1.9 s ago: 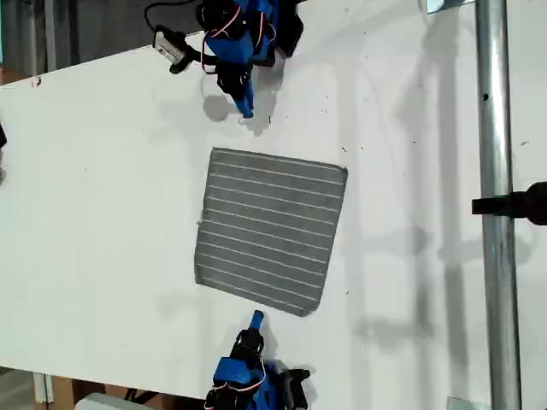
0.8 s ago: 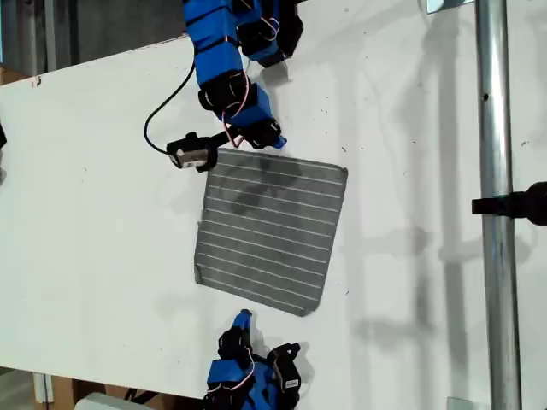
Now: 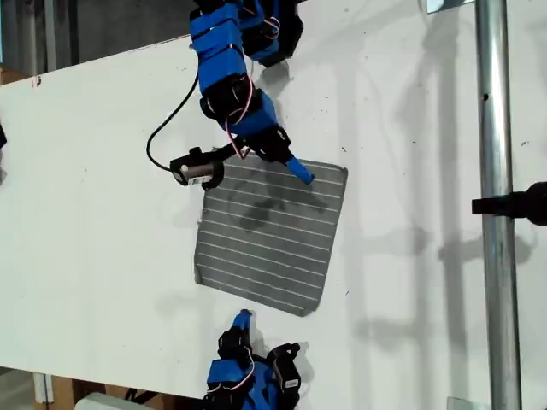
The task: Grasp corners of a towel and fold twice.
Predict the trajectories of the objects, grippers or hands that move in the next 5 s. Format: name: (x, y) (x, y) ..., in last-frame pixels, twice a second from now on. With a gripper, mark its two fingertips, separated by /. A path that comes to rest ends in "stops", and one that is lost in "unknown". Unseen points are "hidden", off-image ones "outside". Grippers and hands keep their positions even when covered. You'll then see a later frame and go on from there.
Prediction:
robot's left gripper: (245, 308)/(245, 308) (245, 308)/(245, 308) (245, 308)/(245, 308) (245, 308)/(245, 308) (245, 308)/(245, 308) (245, 308)/(245, 308) (245, 308)/(245, 308) (245, 308)/(245, 308) (245, 308)/(245, 308) (235, 309)/(235, 309) (281, 316)/(281, 316)
robot's right gripper: (286, 157)/(269, 133) (313, 166)/(292, 144) (321, 171)/(309, 157) (314, 187)/(313, 187) (284, 206)/(284, 206) (283, 194)/(272, 176) (307, 165)/(285, 142) (321, 165)/(303, 144) (320, 181)/(320, 181) stops

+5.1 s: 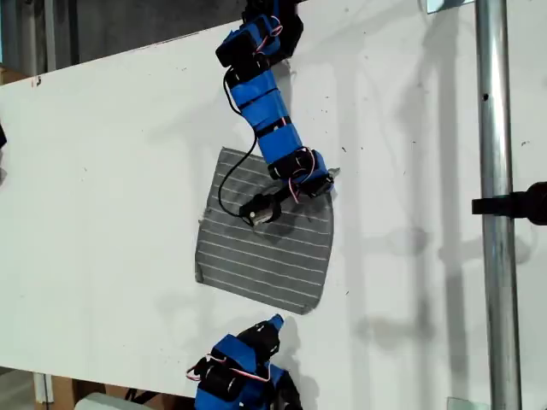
gray striped towel: (267, 231) (267, 231) (267, 231) (264, 230) (262, 229) (267, 229) (242, 226) (243, 225) (245, 226) (247, 230) (247, 231)
robot's left gripper: (282, 316)/(281, 317) (290, 316)/(263, 327) (300, 307)/(277, 320) (301, 305)/(295, 309) (299, 312)/(298, 312) (274, 303)/(273, 303) (212, 286)/(212, 287) (232, 283)/(232, 283) (244, 293)/(240, 301) (225, 309)/(217, 341) (252, 305)/(252, 305)
robot's right gripper: (321, 185)/(321, 185) (321, 185)/(321, 185) (321, 186)/(321, 186) (321, 187)/(321, 187) (332, 192)/(331, 191) (301, 182)/(300, 182) (229, 165)/(229, 164) (249, 167)/(248, 166) (265, 157)/(256, 139) (247, 117)/(246, 87) (269, 112)/(273, 79)

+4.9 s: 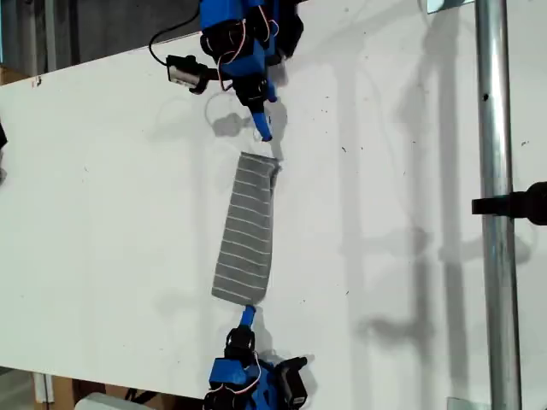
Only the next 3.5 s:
gray striped towel: (247, 231) (247, 230) (246, 228) (260, 153) (256, 176) (255, 186) stops
robot's right gripper: (269, 106)/(273, 72) (258, 152)/(264, 121) (244, 181)/(245, 178) (244, 99)/(244, 98) (237, 182)/(237, 182) (194, 195)/(201, 180) (221, 126)/(222, 125) (256, 108)/(256, 108)

